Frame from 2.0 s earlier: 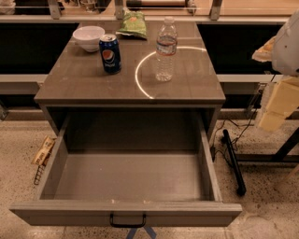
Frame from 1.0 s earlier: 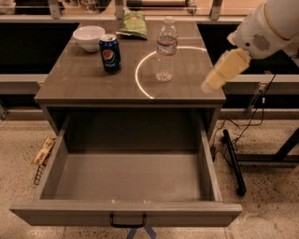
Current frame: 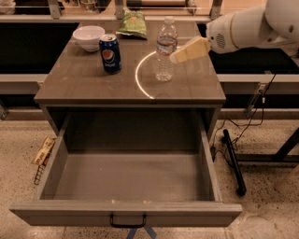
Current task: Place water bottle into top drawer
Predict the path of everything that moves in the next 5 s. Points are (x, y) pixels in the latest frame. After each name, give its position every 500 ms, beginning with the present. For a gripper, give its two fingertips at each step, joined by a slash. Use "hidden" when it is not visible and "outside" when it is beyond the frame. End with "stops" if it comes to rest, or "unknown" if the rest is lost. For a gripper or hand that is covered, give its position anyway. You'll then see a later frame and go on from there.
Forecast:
clear plastic water bottle: (166, 50) (166, 50) (166, 50) (165, 50) (163, 49) (162, 49) (164, 50) (161, 55) (152, 67) (134, 90) (125, 107)
robot gripper: (172, 59)/(206, 28) (168, 59)/(202, 28) (157, 60)/(185, 33) (152, 57)/(173, 35) (152, 52)/(167, 37) (153, 49)/(164, 38) (154, 50)/(165, 39) (151, 56)/(162, 43) (142, 68)/(154, 53) (123, 93)/(135, 77) (114, 111)/(125, 92)

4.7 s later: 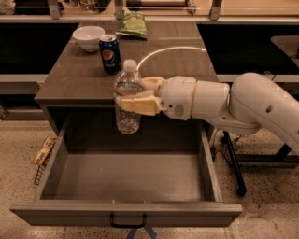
clear plastic water bottle: (128, 98) (123, 111) (120, 123) (116, 134) (110, 146) (107, 150) (105, 155) (104, 157) (106, 156) (107, 154) (108, 154)
robot gripper: (117, 101)/(129, 84) (113, 115)/(123, 95) (110, 128)/(120, 108) (107, 140)/(116, 120) (102, 151)/(110, 130) (100, 156)/(107, 135) (97, 161)/(105, 140) (96, 166)/(105, 142) (98, 172)/(112, 136) (100, 177)/(119, 130) (109, 171)/(126, 133)

